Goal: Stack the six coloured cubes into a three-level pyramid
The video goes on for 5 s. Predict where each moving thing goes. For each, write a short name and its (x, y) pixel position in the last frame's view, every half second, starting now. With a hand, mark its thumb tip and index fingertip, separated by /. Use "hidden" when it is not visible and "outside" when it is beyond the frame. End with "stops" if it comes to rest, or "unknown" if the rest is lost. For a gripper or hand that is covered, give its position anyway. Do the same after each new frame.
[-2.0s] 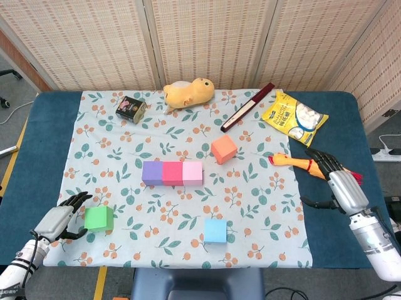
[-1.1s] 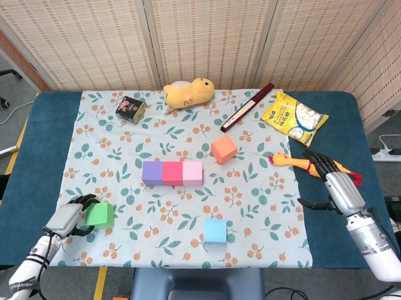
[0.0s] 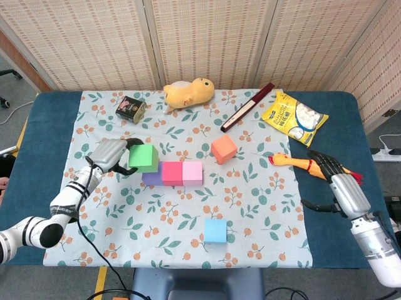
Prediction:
green cube: (143, 158) (154, 164) (161, 165) stops
left robot hand: (137, 169)/(143, 144) (148, 173)/(155, 149) (155, 174)/(162, 150) stops

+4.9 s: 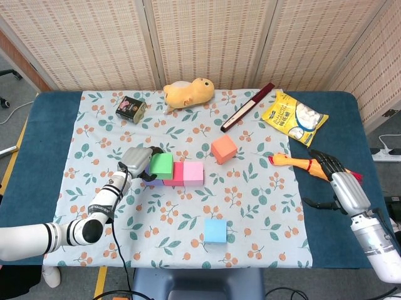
orange cube: (224, 149) (224, 149) (224, 149) (224, 149) (224, 149) (224, 149) (226, 154) (230, 163) (237, 173) stops
left robot hand: (157, 176)/(163, 152) (156, 178)/(164, 148) (144, 176)/(150, 142) (92, 176)/(91, 142) (74, 192)/(74, 163) (72, 200)/(71, 171) (73, 204)/(72, 176) (74, 207)/(72, 179) (74, 210)/(73, 182) (73, 212)/(72, 184) (72, 213)/(70, 185)
right robot hand: (303, 199)/(308, 152) (303, 199)/(308, 152) (301, 199)/(306, 152) (268, 186)/(259, 143) (235, 165)/(218, 131) (229, 161)/(212, 131) (230, 166)/(217, 139) (235, 174)/(222, 147) (244, 184)/(228, 152) (246, 183)/(227, 156) (244, 180)/(227, 157)

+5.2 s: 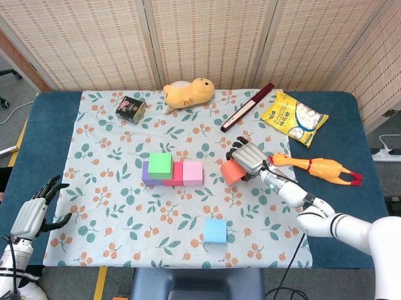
orange cube: (233, 171) (220, 163) (202, 164) (192, 166) (190, 165) (189, 167) (189, 167) (189, 167) (188, 167) (186, 165) (182, 166)
left robot hand: (71, 213)/(70, 185) (73, 213)/(72, 185) (77, 214)/(77, 186) (80, 216)/(80, 187) (79, 217)/(80, 188) (78, 217)/(79, 189) stops
right robot hand: (242, 179)/(227, 157) (228, 174)/(218, 148) (208, 175)/(199, 148) (197, 178)/(188, 151) (194, 178)/(185, 147) (193, 179)/(182, 141) (194, 179)/(182, 144) (196, 179)/(184, 150) (194, 178)/(185, 152) (191, 177)/(183, 151) (187, 177)/(180, 151)

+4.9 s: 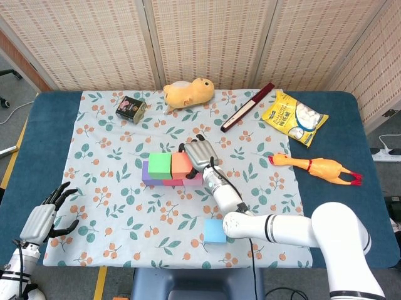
left robot hand: (78, 220)/(78, 190) (78, 221)/(78, 190) (78, 221)/(77, 191) (78, 221)/(77, 191) (80, 221)/(79, 190) (86, 214)/(88, 185) (107, 205)/(111, 174) (122, 199)/(126, 167) (130, 199)/(133, 168) (132, 200)/(137, 169) (134, 201)/(139, 169)
right robot hand: (187, 177)/(180, 151) (187, 177)/(179, 152) (186, 178)/(178, 151) (185, 178)/(176, 145) (186, 179)/(176, 139) (201, 172)/(193, 131) (220, 170)/(211, 149) (216, 176)/(207, 156) (210, 177)/(200, 157) (207, 178)/(198, 159) (205, 178)/(196, 159)

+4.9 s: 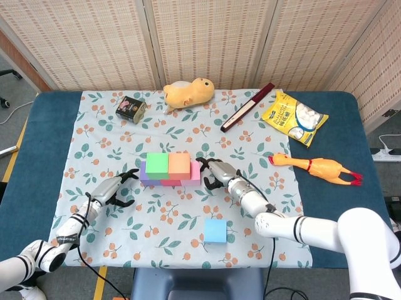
left robot hand: (134, 201)/(139, 169) (136, 201)/(140, 169) (132, 201)/(135, 169) (123, 201)/(130, 175) (130, 202)/(138, 177) (131, 203)/(138, 178) (110, 197)/(115, 170) (89, 196)/(88, 167) (87, 199)/(86, 170) (84, 200)/(81, 171) (81, 199)/(78, 170)
right robot hand: (206, 178)/(196, 159) (205, 178)/(195, 159) (206, 177)/(196, 158) (206, 178)/(196, 159) (204, 178)/(195, 159) (205, 178)/(196, 159) (219, 169)/(209, 149) (237, 219)/(222, 178) (229, 240)/(213, 201) (223, 247)/(207, 211) (220, 240)/(206, 209)

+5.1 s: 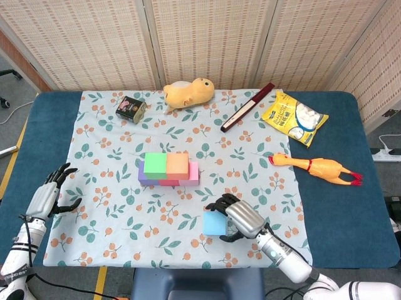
light blue cube: (215, 223) (188, 187) (168, 166) (160, 155) (159, 155) (162, 157) stops
left robot hand: (81, 199)/(78, 169) (88, 202)/(86, 172) (90, 204)/(88, 174) stops
right robot hand: (220, 238)/(206, 208) (194, 201)/(177, 168) (170, 177)/(158, 144) (160, 165)/(151, 132) (159, 165)/(150, 130) (162, 167)/(154, 126) (162, 167)/(152, 126) (160, 164)/(153, 140) (162, 166)/(154, 142) stops

